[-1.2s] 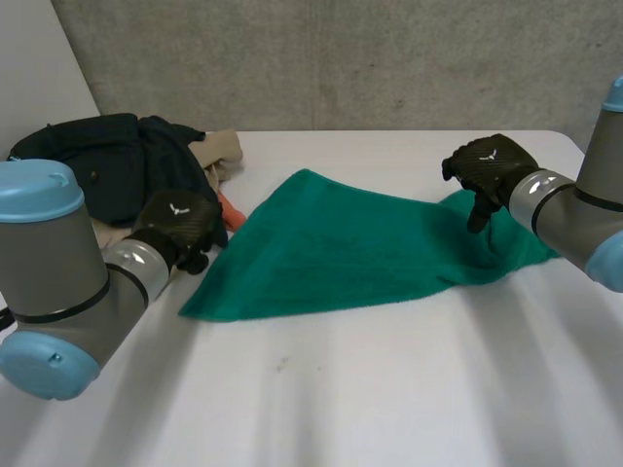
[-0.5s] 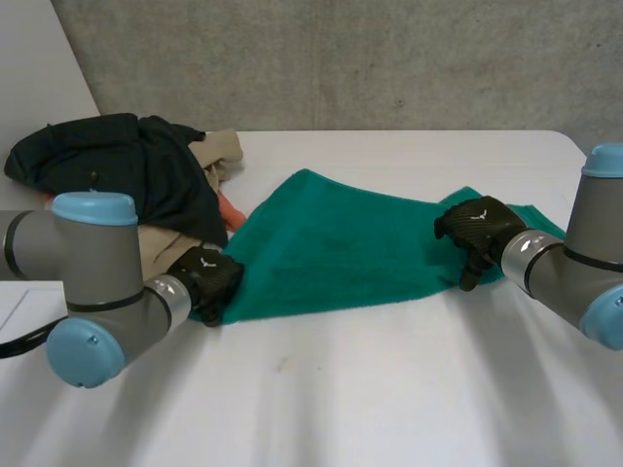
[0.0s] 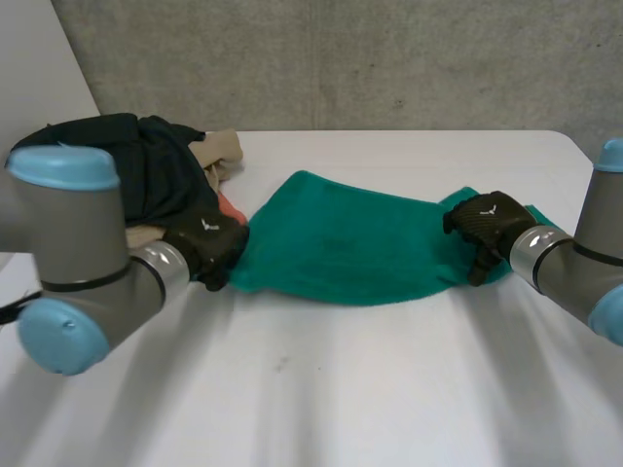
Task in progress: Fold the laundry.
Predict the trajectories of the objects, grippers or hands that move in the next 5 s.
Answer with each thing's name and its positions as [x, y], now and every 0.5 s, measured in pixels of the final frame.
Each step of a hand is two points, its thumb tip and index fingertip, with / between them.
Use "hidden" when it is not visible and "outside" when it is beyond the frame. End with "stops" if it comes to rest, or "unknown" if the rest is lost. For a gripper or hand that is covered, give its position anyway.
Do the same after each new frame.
green towel: [368, 243] [362, 243] [355, 243] [317, 233] [305, 229] [307, 281] [312, 222] [325, 240] [340, 285] [376, 63] [342, 238]
left robot hand: [217, 284]/[234, 263] [218, 246]/[223, 229] [218, 207]/[212, 195] [240, 118]/[222, 101] [230, 77]/[208, 61] [215, 173]/[198, 158] [230, 69]/[212, 52] [213, 105]/[207, 88] [186, 191]/[195, 174] outside [191, 214]/[200, 195]
right robot hand: [475, 282]/[449, 231] [450, 228]/[427, 192] [424, 174]/[405, 154] [428, 283]/[411, 223] [490, 262]/[479, 226] [421, 232]/[376, 178] [421, 282]/[387, 209] [456, 277]/[427, 225] [491, 255]/[464, 232] [519, 65]/[503, 51] [457, 280]/[438, 248]

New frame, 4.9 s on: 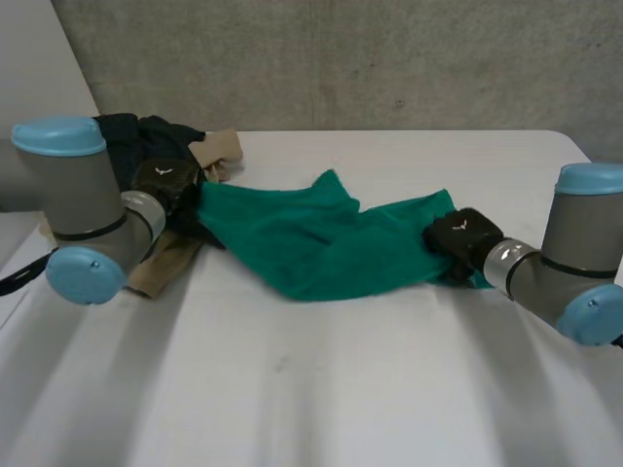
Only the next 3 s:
green towel: [341, 238] [346, 238] [360, 245] [359, 241] [346, 54] [368, 233] [385, 284]
left robot hand: [192, 216]/[201, 197] [187, 207]/[197, 190] [161, 263]/[178, 241] [139, 341]/[173, 317] outside [183, 290]/[202, 265] [181, 276]/[202, 251]
right robot hand: [452, 278]/[431, 248] [478, 286]/[465, 247] [545, 293]/[519, 266] [597, 273]/[560, 247] [582, 18]/[572, 4] [563, 291]/[538, 267] [586, 277]/[550, 246]

